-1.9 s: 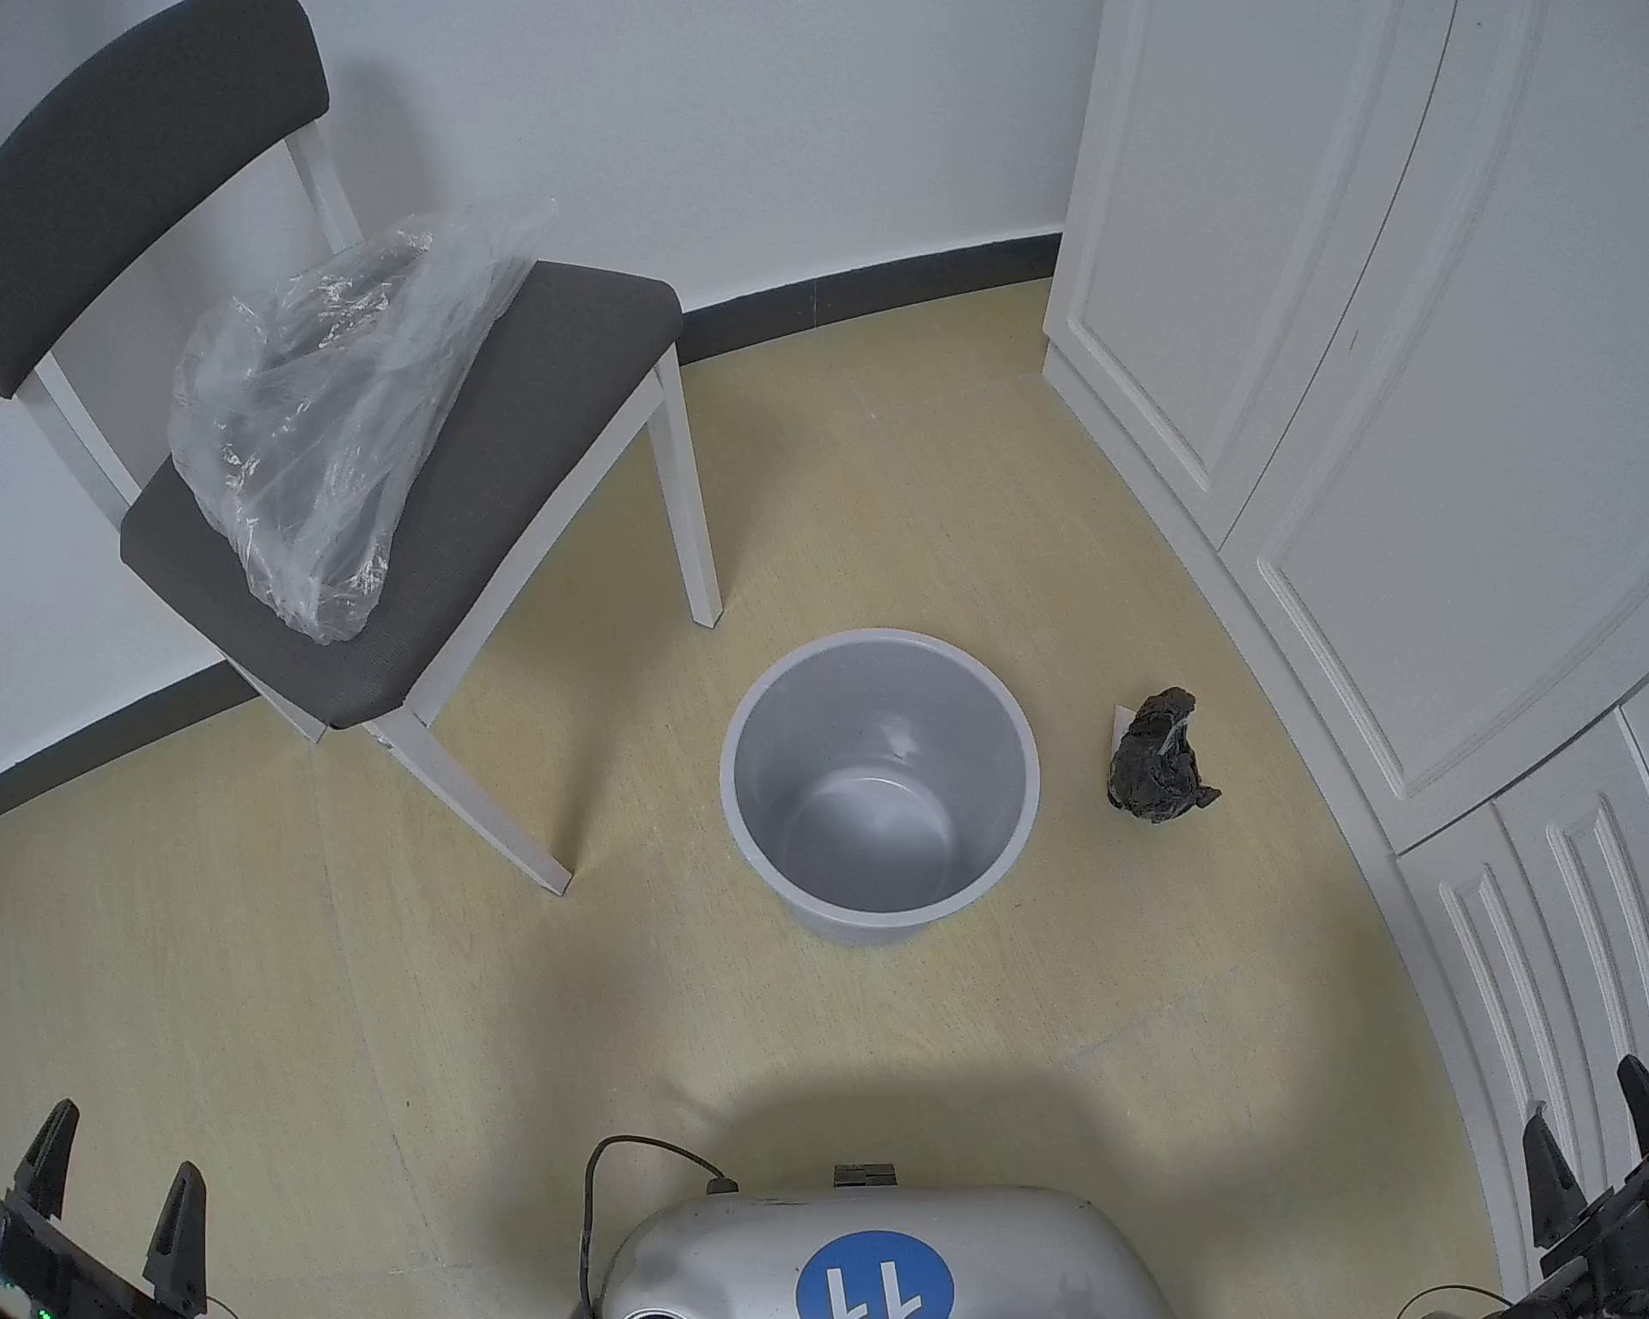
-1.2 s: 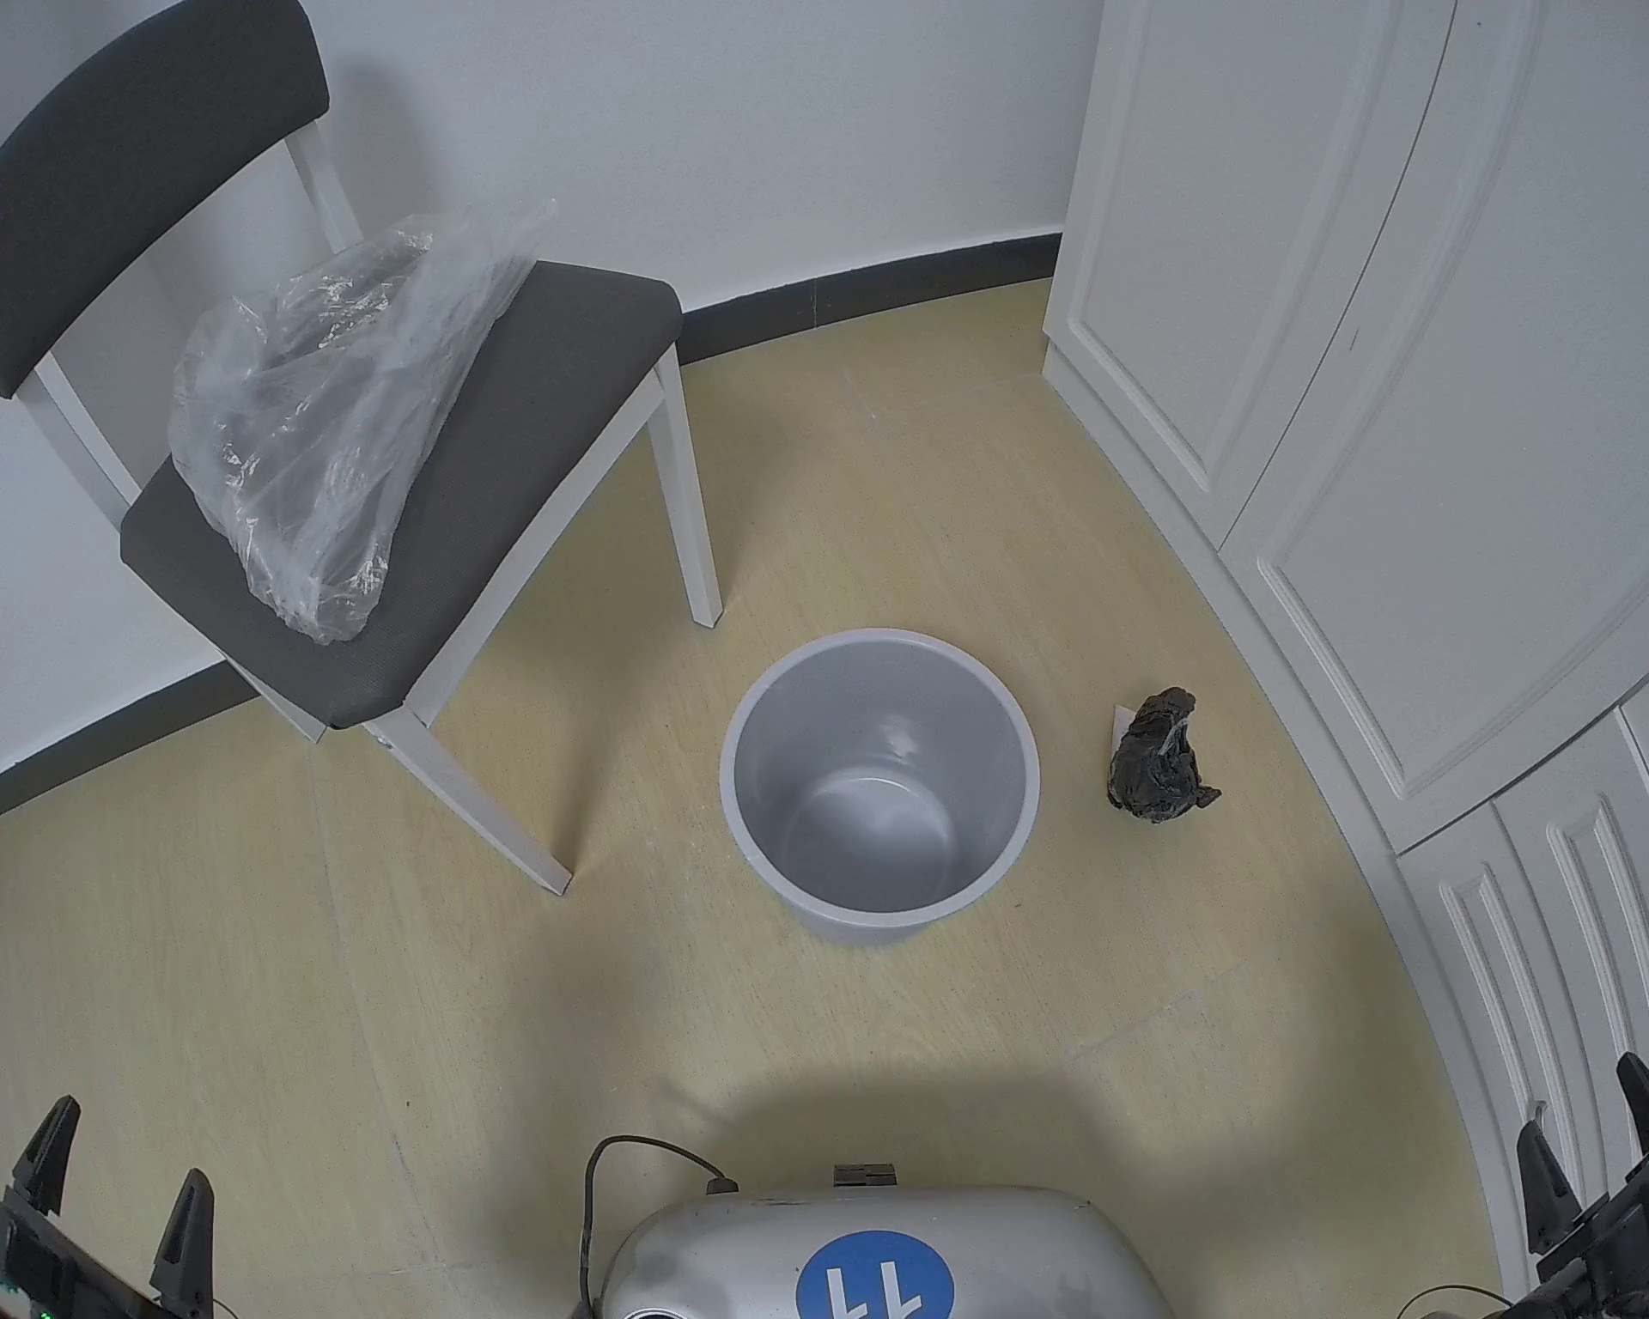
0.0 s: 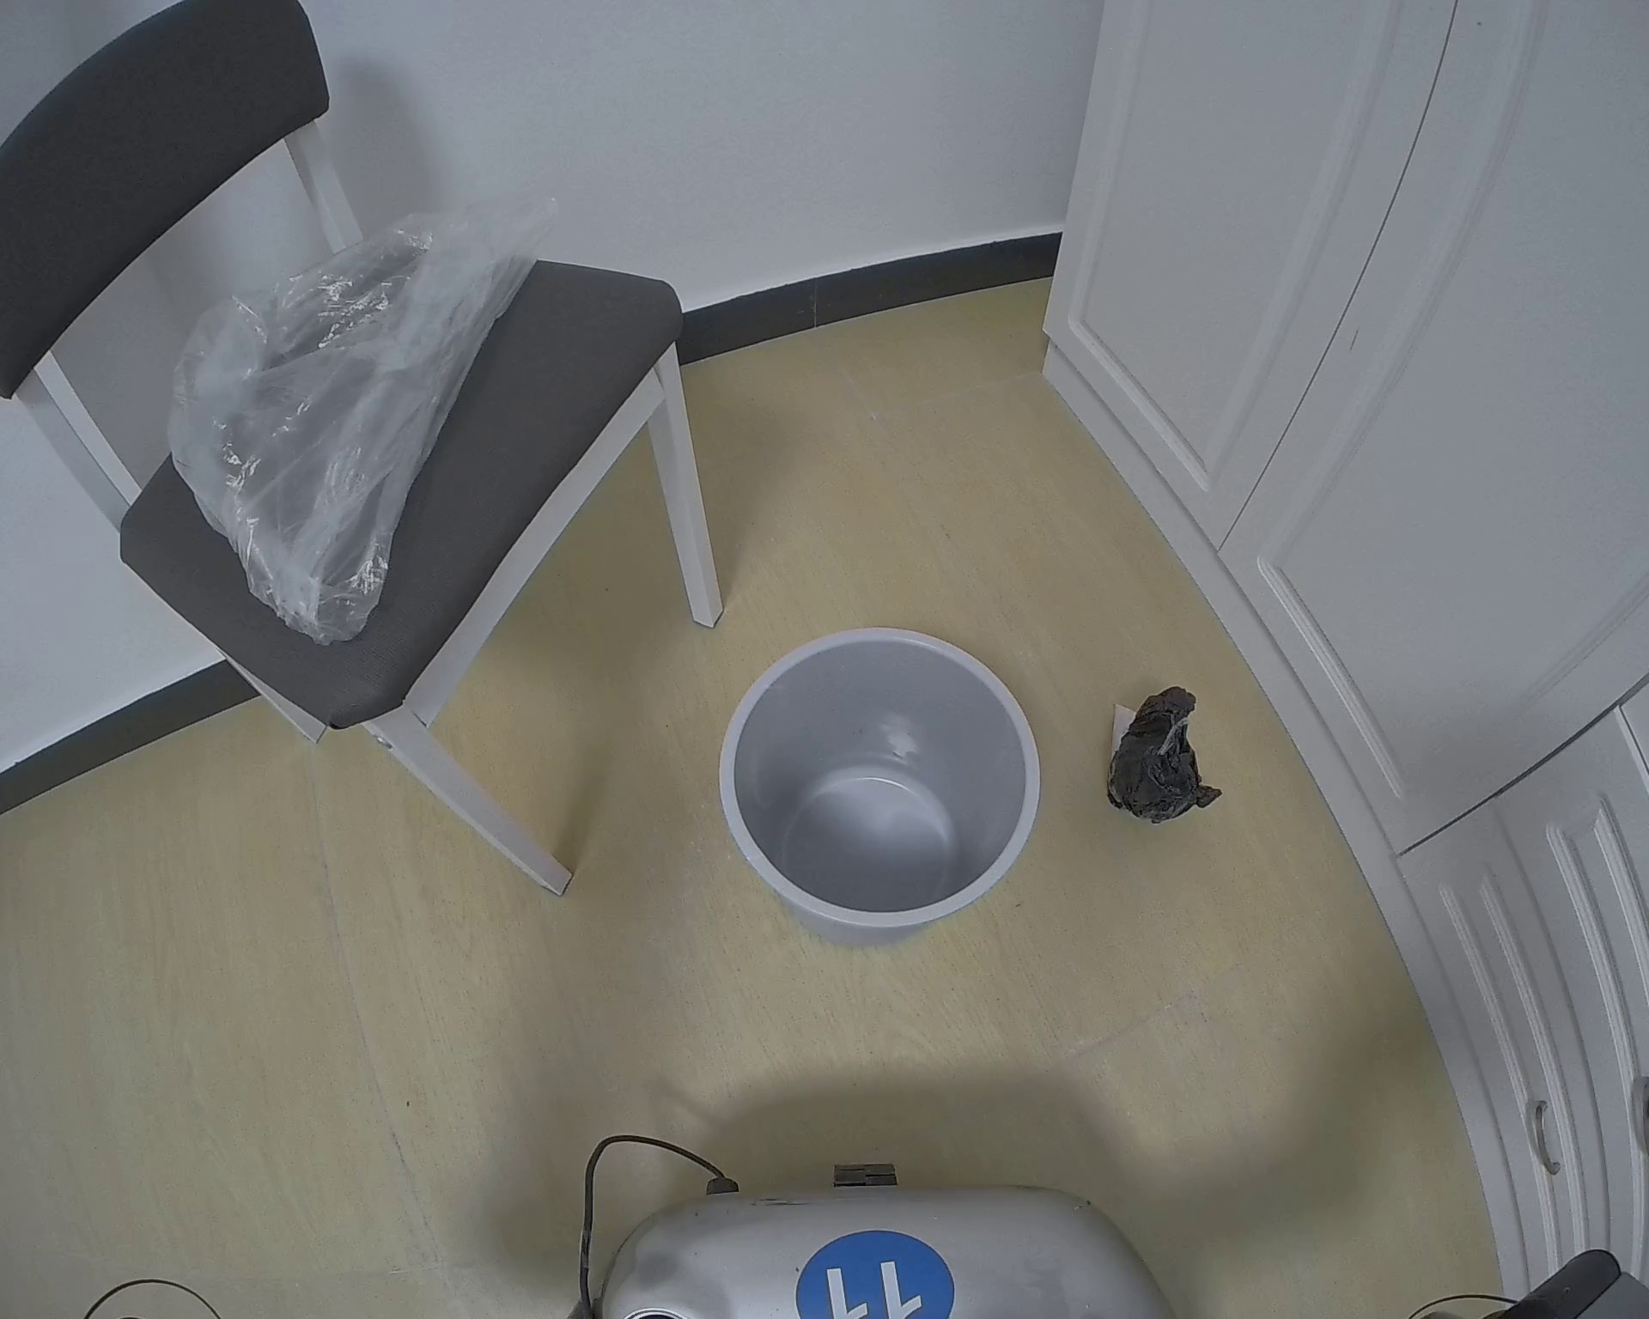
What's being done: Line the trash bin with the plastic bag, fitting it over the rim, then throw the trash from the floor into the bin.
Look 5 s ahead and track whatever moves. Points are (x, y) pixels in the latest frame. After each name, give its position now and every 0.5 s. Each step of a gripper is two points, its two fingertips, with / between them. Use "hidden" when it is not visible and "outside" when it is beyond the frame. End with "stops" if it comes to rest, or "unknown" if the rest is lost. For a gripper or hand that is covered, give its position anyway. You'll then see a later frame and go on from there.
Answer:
robot's left gripper: outside (66, 635)/(185, 642) (179, 589)/(335, 609) (218, 578)/(378, 604) (226, 534)/(375, 572) (200, 544)/(338, 586) (153, 537)/(285, 565) (127, 533)/(257, 550) (106, 544)/(236, 553) (171, 564)/(179, 564) (207, 523)/(214, 523)
robot's right gripper: outside (1576, 662)/(1644, 672) (1533, 547)/(1599, 625) (1489, 515)/(1555, 602) (1503, 504)/(1565, 591) (1527, 491)/(1583, 580) (1537, 483)/(1591, 574) (1534, 494)/(1590, 581) (1529, 502)/(1586, 587) (1522, 513)/(1578, 593) (1540, 519)/(1589, 596)

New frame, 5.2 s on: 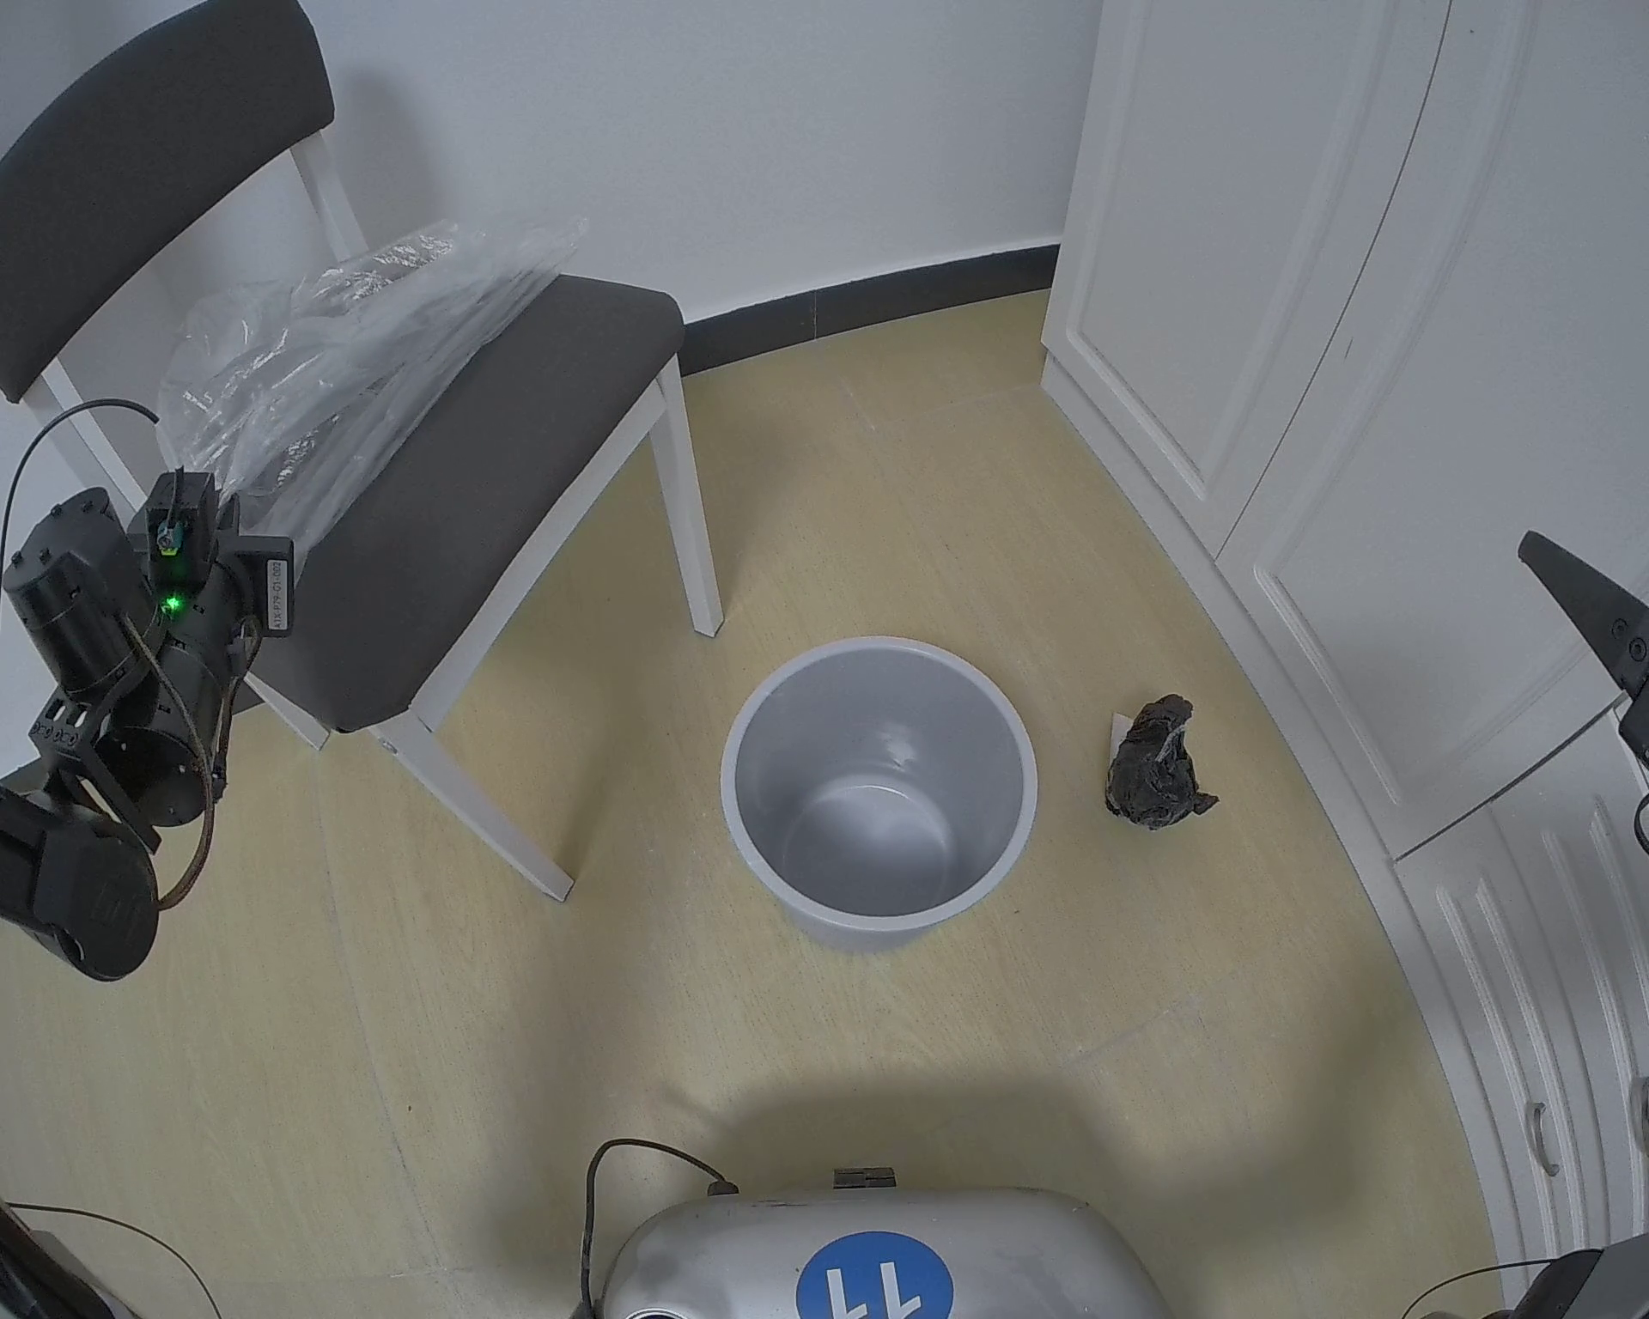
clear plastic bag: (330, 386) (368, 402) (457, 383) (593, 368) (782, 477) (920, 564) (979, 585) (992, 580) (992, 585) (992, 605) (992, 624)
robot's left gripper: (225, 507)/(233, 507) (358, 482)/(366, 482) (561, 352)/(572, 353) (656, 270)/(668, 271) (851, 439)/(866, 446) (913, 445)/(930, 456) (961, 442)/(980, 453) (1016, 367)/(1037, 376) (1063, 365)/(1086, 374) (1079, 373)/(1103, 384) (1079, 309)/(1106, 318)
robot's right gripper: (1531, 546)/(1585, 613) (1531, 593)/(1593, 636) (1532, 605)/(1593, 634) (1490, 602)/(1560, 628) (1456, 666)/(1526, 677) (1448, 698)/(1517, 698) (1449, 614)/(1520, 665) (1394, 552)/(1459, 648) (1284, 539)/(1364, 617) (1203, 592)/(1288, 665) (1198, 665)/(1274, 730)

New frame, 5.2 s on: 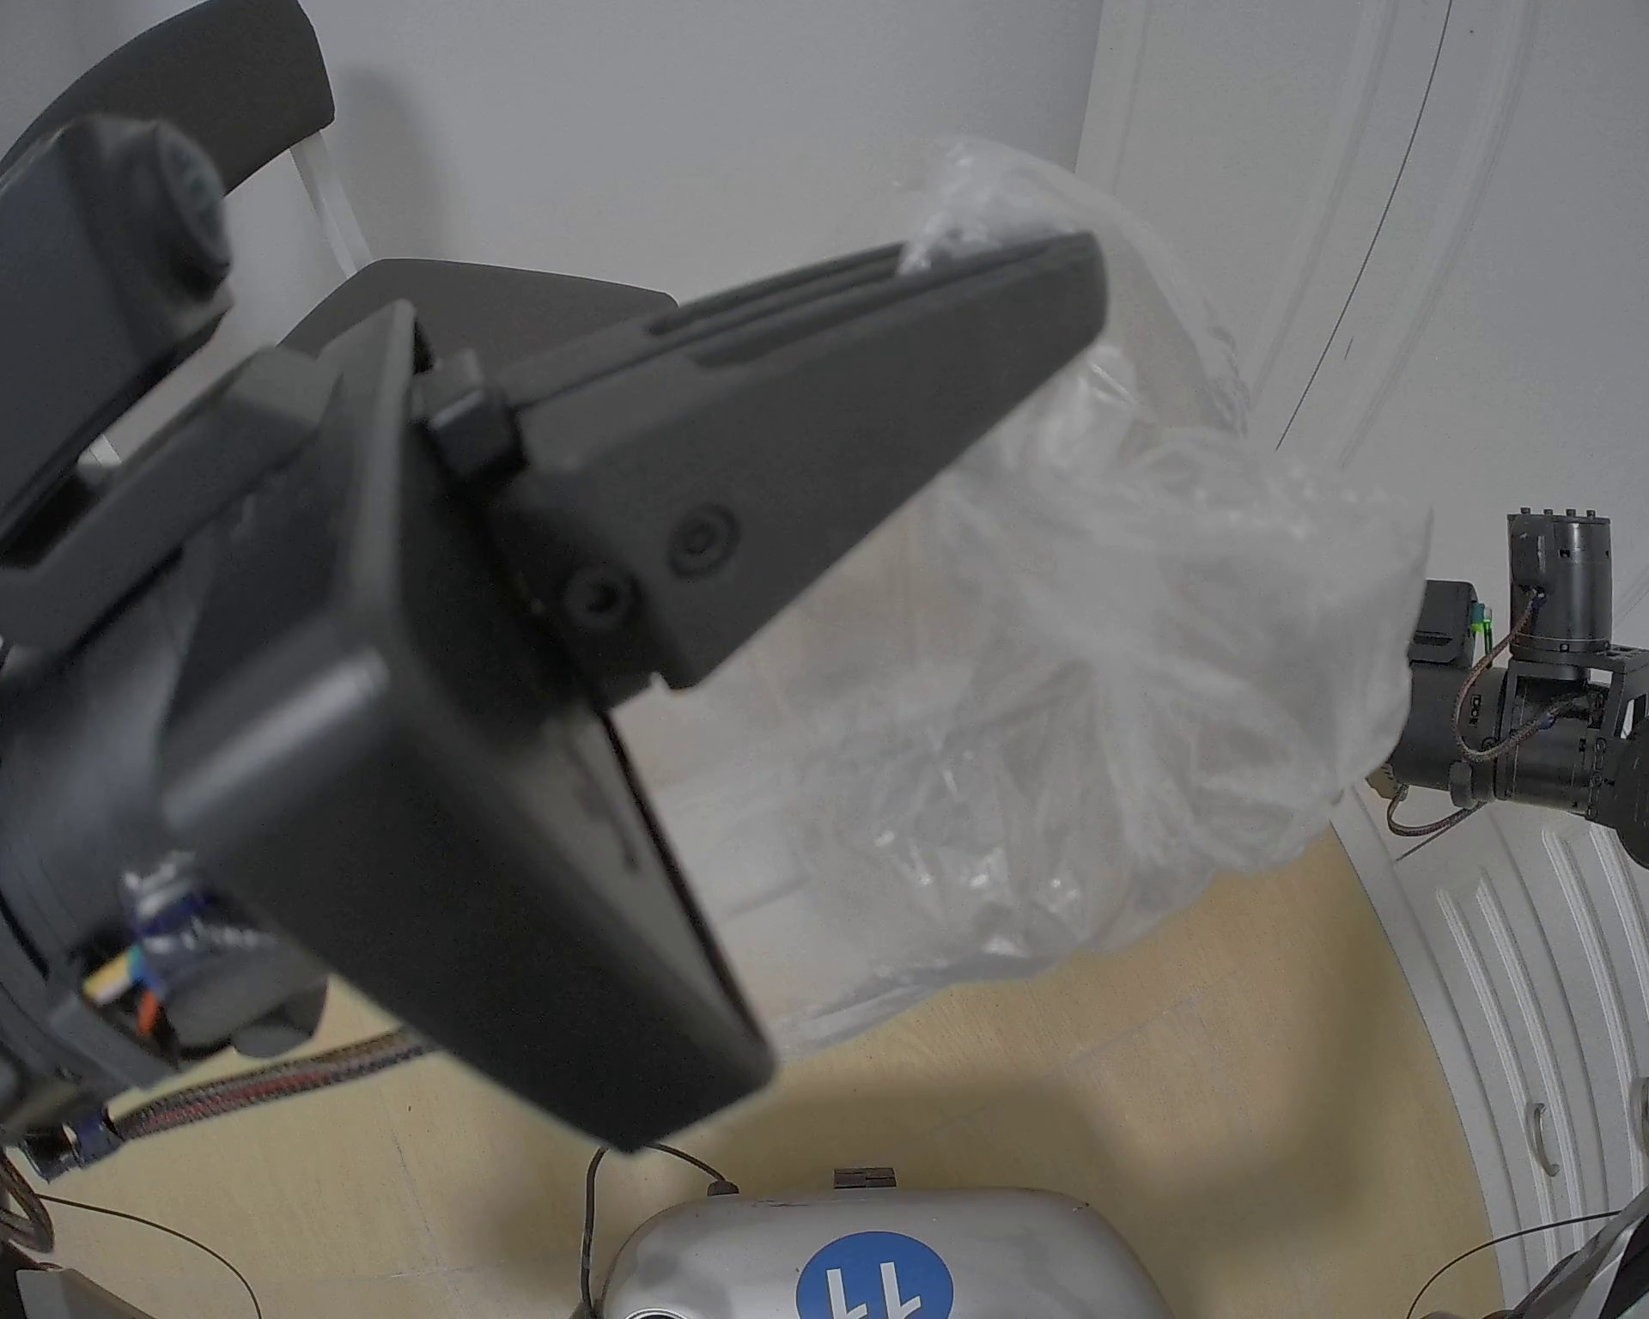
clear plastic bag: (992, 631) (1013, 631) (1028, 641) (1031, 654) (1023, 661) (1013, 666) (979, 675) (964, 778) (974, 799) (959, 788) (992, 737)
robot's left gripper: (1083, 280)/(1110, 288) (1112, 252)/(1143, 259) (1137, 273)/(1169, 282) (1136, 259)/(1168, 268) (1125, 255)/(1158, 263) (1130, 262)/(1163, 270) (1060, 403)/(1088, 415) (747, 719)/(758, 727) (682, 808)/(691, 814) (684, 709)/(696, 714) (609, 708)/(619, 711)
robot's right gripper: (1209, 666)/(1276, 733) (1213, 648)/(1268, 715) (1177, 655)/(1229, 721) (1145, 707)/(1200, 763) (1154, 712)/(1211, 762) (1173, 716)/(1214, 750) (1207, 728)/(1210, 730) (1283, 681)/(1287, 682) (1278, 691)/(1283, 690) (1297, 784)/(1303, 779) (1388, 735)/(1393, 731)

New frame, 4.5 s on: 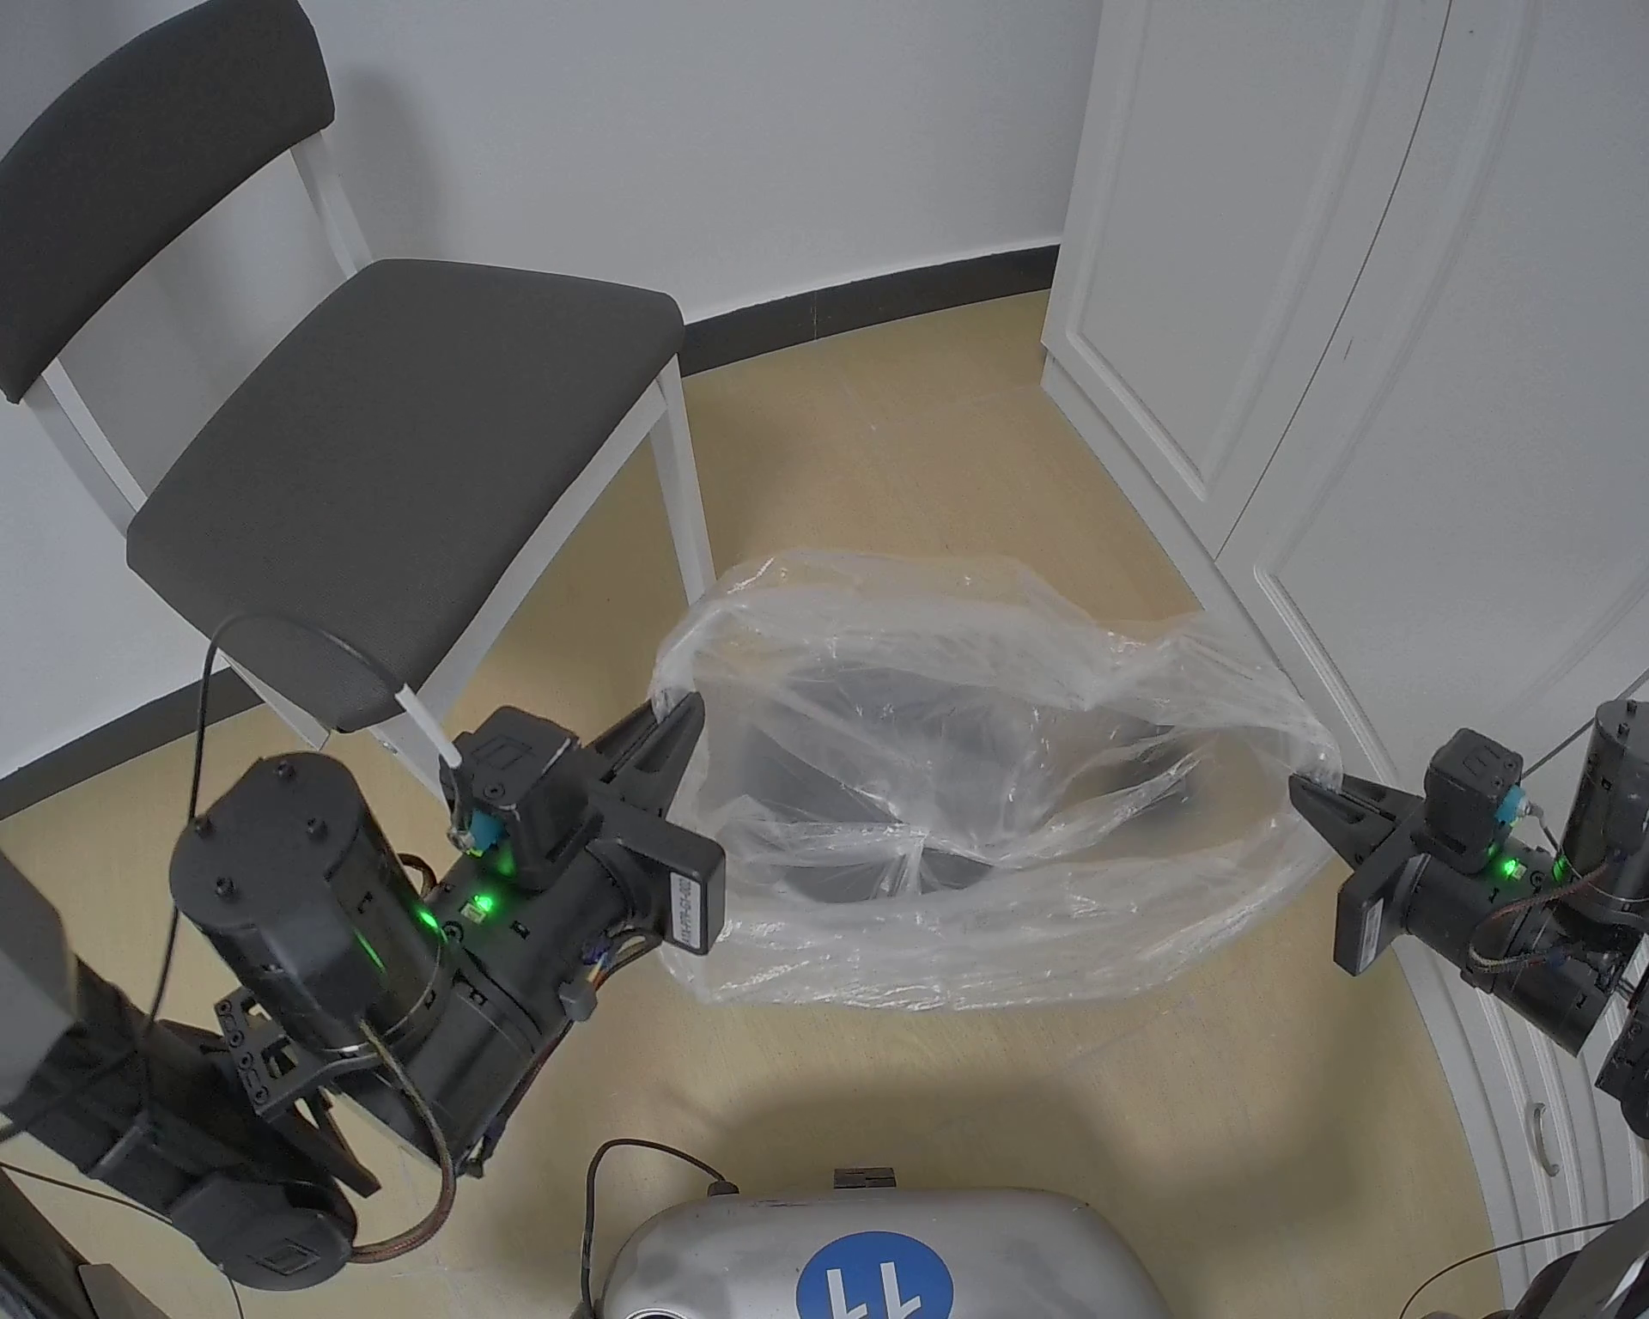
clear plastic bag: (959, 788) (992, 737) (974, 724) (953, 737) (933, 750) (916, 772) (913, 783) (974, 796) (1039, 830) (1018, 810) (960, 783)
robot's left gripper: (684, 709)/(696, 714) (609, 708)/(619, 711) (591, 696)/(601, 698) (605, 734)/(613, 735) (558, 726)/(565, 728) (513, 730)/(520, 732) (498, 725)/(505, 727) (596, 705)/(604, 708) (778, 762)/(786, 767) (829, 758)/(838, 762) (648, 679)/(656, 682)
robot's right gripper: (1297, 784)/(1303, 779) (1388, 735)/(1393, 731) (1354, 700)/(1359, 699) (1311, 721)/(1316, 721) (1317, 736)/(1321, 736) (1336, 743)/(1341, 743) (1351, 742)/(1355, 741) (1310, 775)/(1314, 772) (1228, 786)/(1232, 782) (1117, 743)/(1123, 740) (1182, 773)/(1188, 771)

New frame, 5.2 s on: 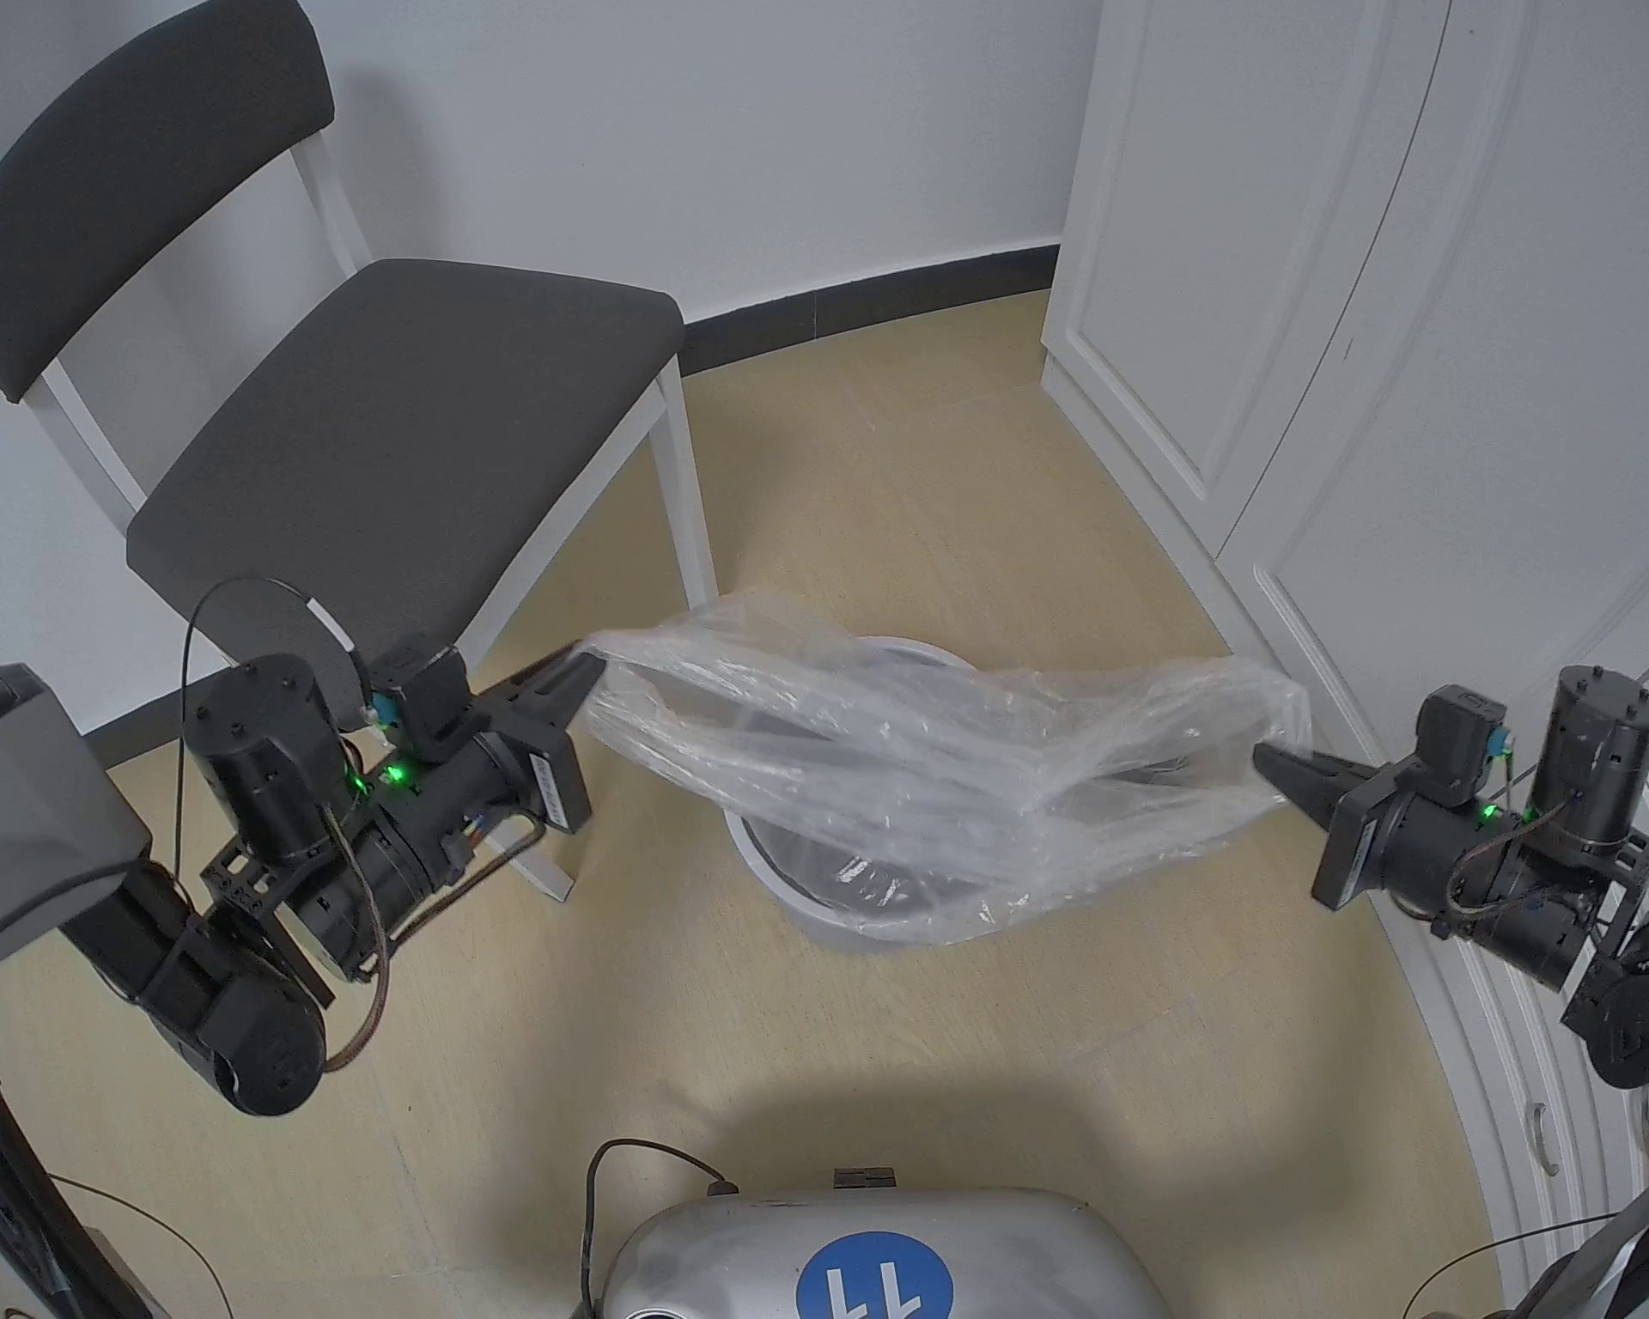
clear plastic bag: (935, 773) (921, 730) (925, 753) (966, 757) (982, 768) (907, 760) (909, 756) (907, 760) (899, 752) (886, 737) (878, 720)
robot's left gripper: (591, 655)/(599, 658) (524, 646)/(531, 648) (521, 649)/(527, 651) (645, 646)/(652, 649) (740, 658)/(748, 662) (719, 608)/(726, 610) (739, 603)/(747, 605) (742, 604)/(749, 605) (730, 556)/(736, 555) (730, 520)/(736, 519) (738, 520)/(744, 518)
robot's right gripper: (1260, 755)/(1265, 753) (1354, 733)/(1359, 730) (1354, 755)/(1359, 752) (1317, 731)/(1322, 727) (1228, 705)/(1234, 702) (1097, 719)/(1103, 718) (1091, 690)/(1096, 690) (1077, 702)/(1082, 702) (1056, 787)/(1062, 785) (1037, 813)/(1043, 810) (953, 718)/(959, 716)

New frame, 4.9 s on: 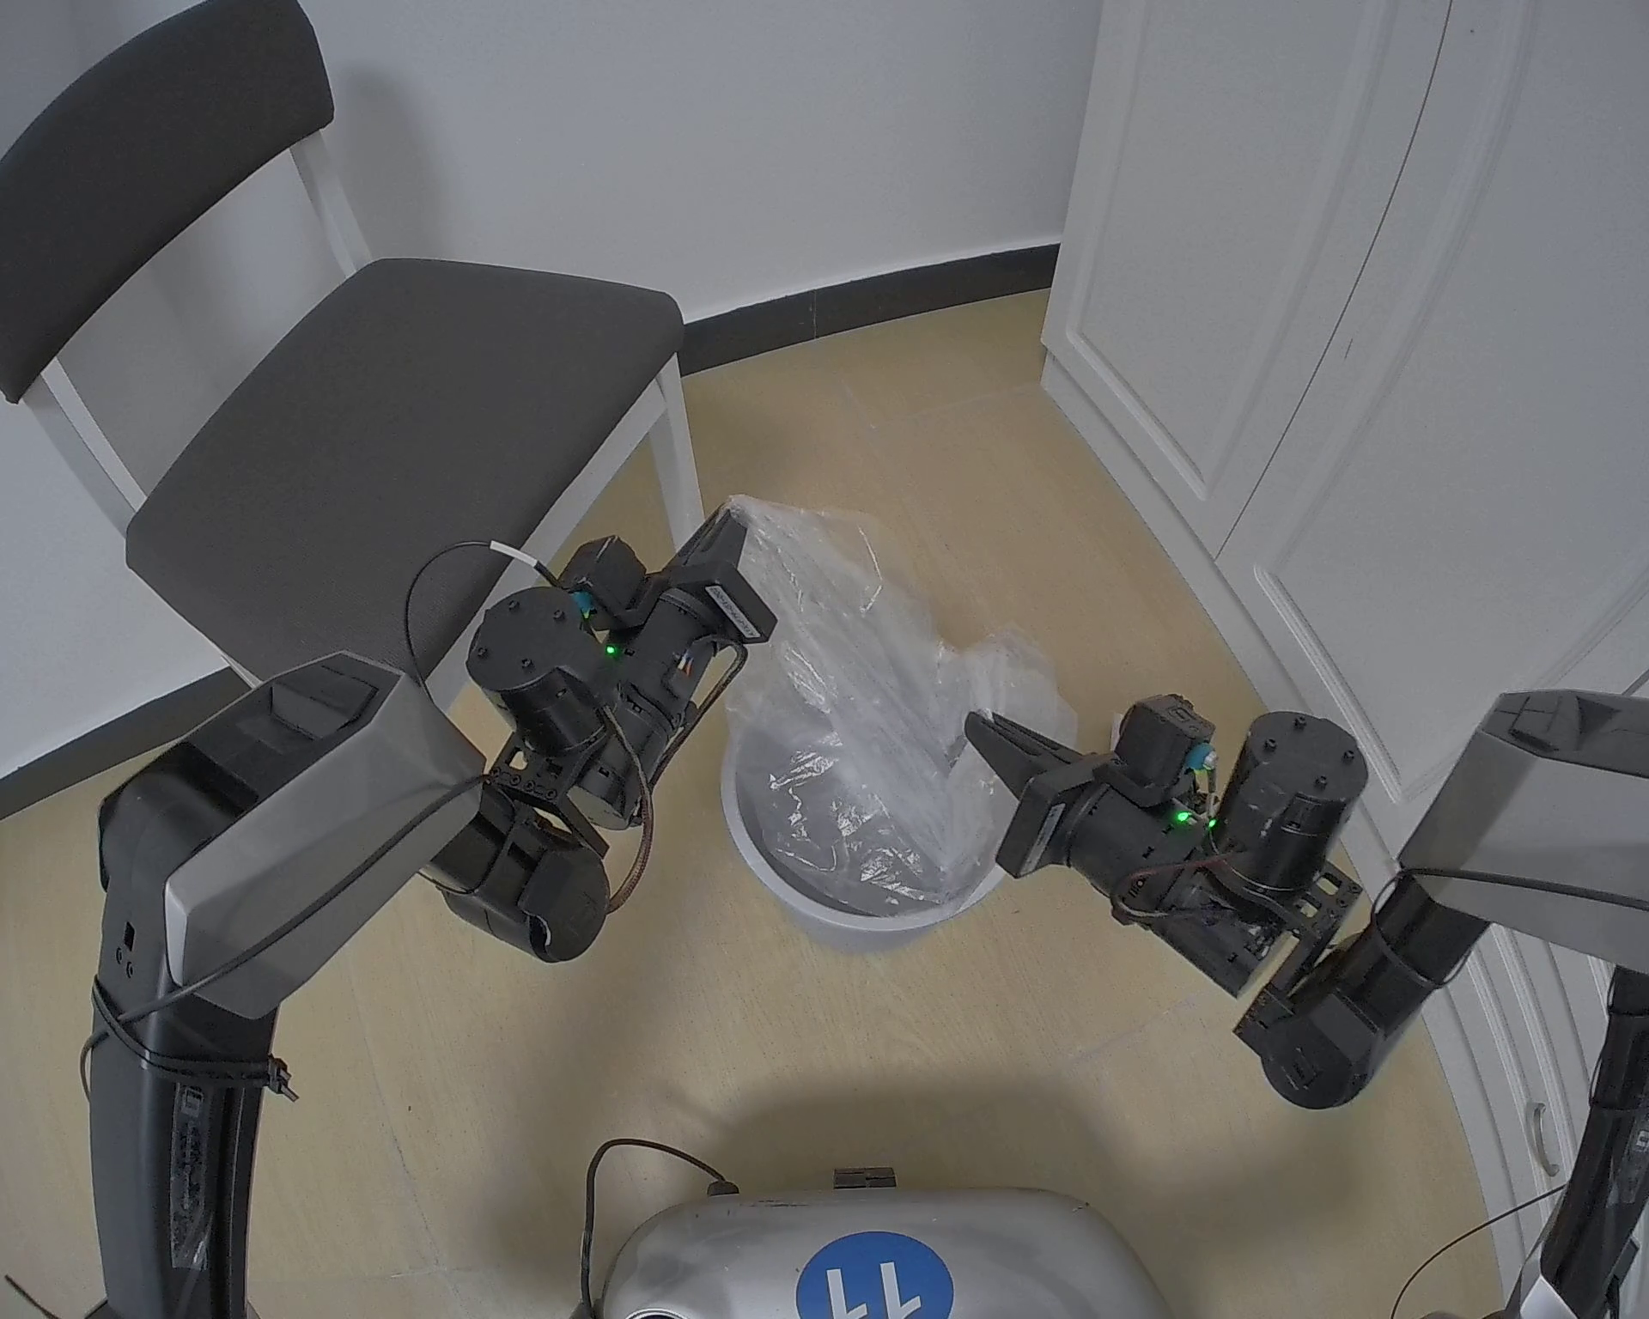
clear plastic bag: (879, 719) (876, 727) (910, 765) (899, 796) (871, 773) (875, 772) (879, 770) (883, 779) (887, 787) (886, 797) (884, 804)
robot's left gripper: (735, 518)/(741, 516) (742, 552)/(748, 551) (818, 661)/(824, 660) (808, 724)/(814, 724) (746, 678)/(752, 677) (747, 680)/(753, 678) (680, 671)/(686, 671) (648, 700)/(654, 700) (633, 732)/(638, 732) (623, 756)/(628, 756) (618, 781)/(623, 782)
robot's right gripper: (972, 725)/(978, 724) (924, 766)/(930, 765) (968, 799)/(973, 797) (967, 813)/(973, 811) (871, 802)/(876, 800) (917, 819)/(922, 818) (1068, 819)/(1073, 817) (1143, 848)/(1148, 845) (1167, 865)/(1172, 862) (1171, 874)/(1175, 872) (1172, 883)/(1176, 881)

